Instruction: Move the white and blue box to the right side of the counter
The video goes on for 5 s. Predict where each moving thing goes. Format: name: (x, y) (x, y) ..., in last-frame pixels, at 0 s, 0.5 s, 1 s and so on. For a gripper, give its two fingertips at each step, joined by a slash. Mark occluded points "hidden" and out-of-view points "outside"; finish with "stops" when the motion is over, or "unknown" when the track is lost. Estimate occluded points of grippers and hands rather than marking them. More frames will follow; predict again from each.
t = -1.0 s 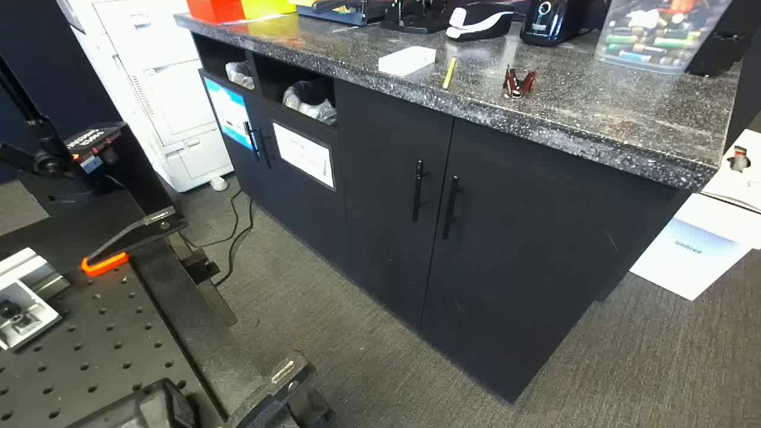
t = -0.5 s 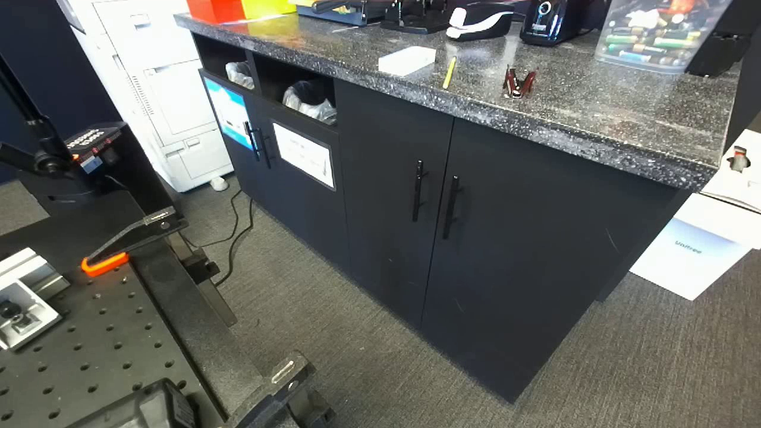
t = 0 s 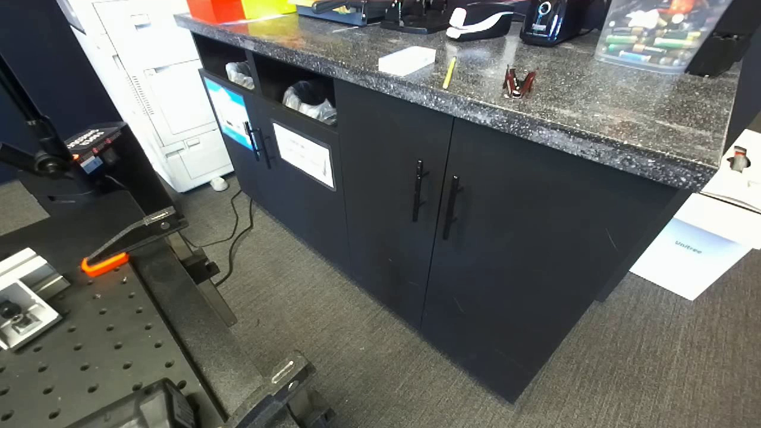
white and blue box: (408, 61) (408, 61) (408, 61) (408, 61) hidden hidden hidden (684, 53) (646, 78) (622, 109) (624, 112)
black robot gripper: outside outside (373, 42)/(414, 58) (383, 56)/(419, 69) outside outside outside (641, 48)/(694, 74) (607, 72)/(654, 97) (587, 101)/(627, 128) (588, 103)/(630, 129)

